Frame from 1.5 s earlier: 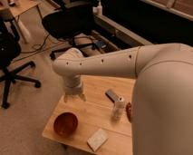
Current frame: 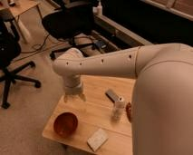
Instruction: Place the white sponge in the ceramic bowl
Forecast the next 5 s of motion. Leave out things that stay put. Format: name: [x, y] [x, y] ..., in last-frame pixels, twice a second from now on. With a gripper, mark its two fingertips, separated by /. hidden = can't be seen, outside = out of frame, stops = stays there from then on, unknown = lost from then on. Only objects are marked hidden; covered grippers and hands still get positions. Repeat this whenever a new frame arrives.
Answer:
robot's right gripper: [68, 101]/[87, 99] [68, 101]/[87, 99] [78, 106]/[97, 107] [81, 109]/[99, 112] [81, 109]/[99, 112] [81, 108]/[99, 109] [87, 109]/[104, 102] [94, 112]/[112, 108] [97, 115]/[114, 115] [99, 126]/[117, 127] [97, 129]/[115, 130]

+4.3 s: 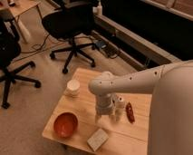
white rectangular sponge: [98, 140] [98, 140] [98, 140] [98, 140] [97, 140] [94, 141] [95, 141] [95, 135] [88, 126] [74, 124] [69, 123]
robot's right gripper: [98, 122]/[116, 121] [98, 129]/[116, 131] [97, 128]/[115, 130] [97, 129]/[114, 130] [94, 134]/[111, 134] [98, 137]/[105, 137] [103, 135]/[104, 135] [105, 130]/[106, 130] [93, 119]/[94, 119] [76, 118]/[80, 117] [61, 114]/[78, 110]

